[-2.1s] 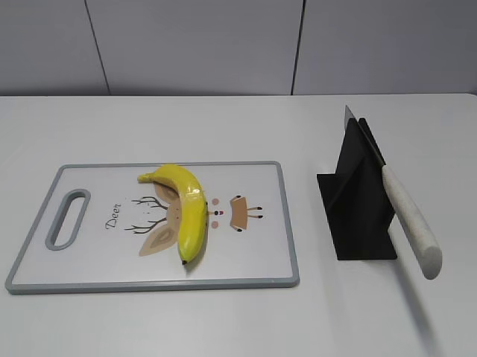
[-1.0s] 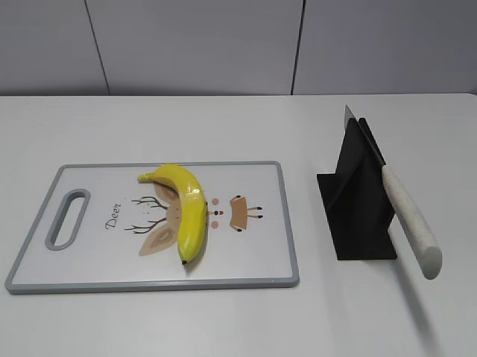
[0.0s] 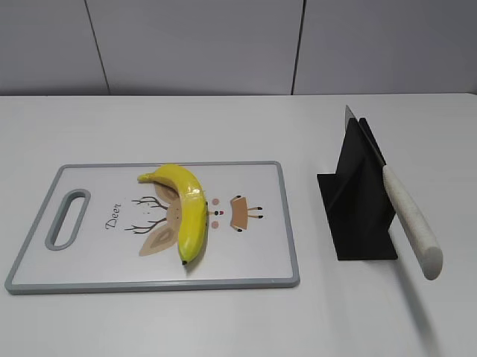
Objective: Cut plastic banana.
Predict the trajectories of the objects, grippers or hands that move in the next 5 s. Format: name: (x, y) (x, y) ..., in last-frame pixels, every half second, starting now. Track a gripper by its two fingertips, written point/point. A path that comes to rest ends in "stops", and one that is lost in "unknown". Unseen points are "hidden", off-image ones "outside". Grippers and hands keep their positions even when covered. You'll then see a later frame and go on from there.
knife with white handle: (389, 183) (389, 183) (389, 183) (390, 183) (405, 157) (419, 98) (421, 22) (344, 64) (268, 97) (231, 112) (212, 122)
robot's left gripper: outside outside outside outside outside outside outside outside (10, 4)/(39, 41) (132, 61)/(131, 104) (142, 98)/(142, 128)
robot's right gripper: outside (459, 195)/outside (396, 248)/(445, 239) (405, 254)/(421, 252) (424, 226)/(441, 224) (463, 149)/outside outside (400, 105)/(411, 98) (344, 131)/(347, 121) (302, 132)/(300, 122) (287, 136)/(286, 127)

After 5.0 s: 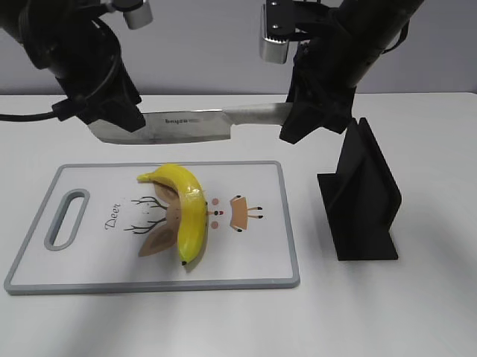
knife with white handle: (211, 123) (211, 146) (211, 170) (211, 184) (210, 157) (209, 130) (228, 112) (251, 96) (275, 80) (323, 65) (372, 76)
robot's left gripper: (143, 99)/(142, 127) (147, 127)/(147, 136) (146, 150)/(146, 151) (156, 205)/(156, 206) (147, 166)/(147, 167) (136, 130)/(136, 131) (140, 99)/(145, 144) (108, 40)/(127, 83) outside/(14, 84) outside outside
robot's right gripper: (287, 136)/(286, 127) (287, 135)/(286, 125) (282, 152)/(281, 143) (278, 202)/(277, 194) (281, 173)/(280, 165) (286, 140)/(284, 130) (290, 147)/(288, 137) (292, 145)/(295, 137) (309, 107)/(319, 103) (350, 99)/(362, 97) (393, 125)/(408, 123)

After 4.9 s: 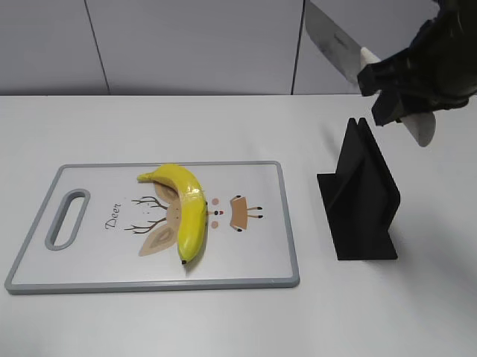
knife with white handle: (365, 69) (392, 96) (402, 104) (401, 110) (396, 126) (388, 150) (388, 163) stops
robot's right gripper: (386, 114)/(400, 112) (413, 144)/(428, 143) (423, 155)/(439, 155) (417, 159)/(433, 159) (405, 163)/(420, 163) (394, 199)/(408, 200) (400, 214)/(415, 215) (376, 212)/(433, 216) (432, 151)/outside outside outside

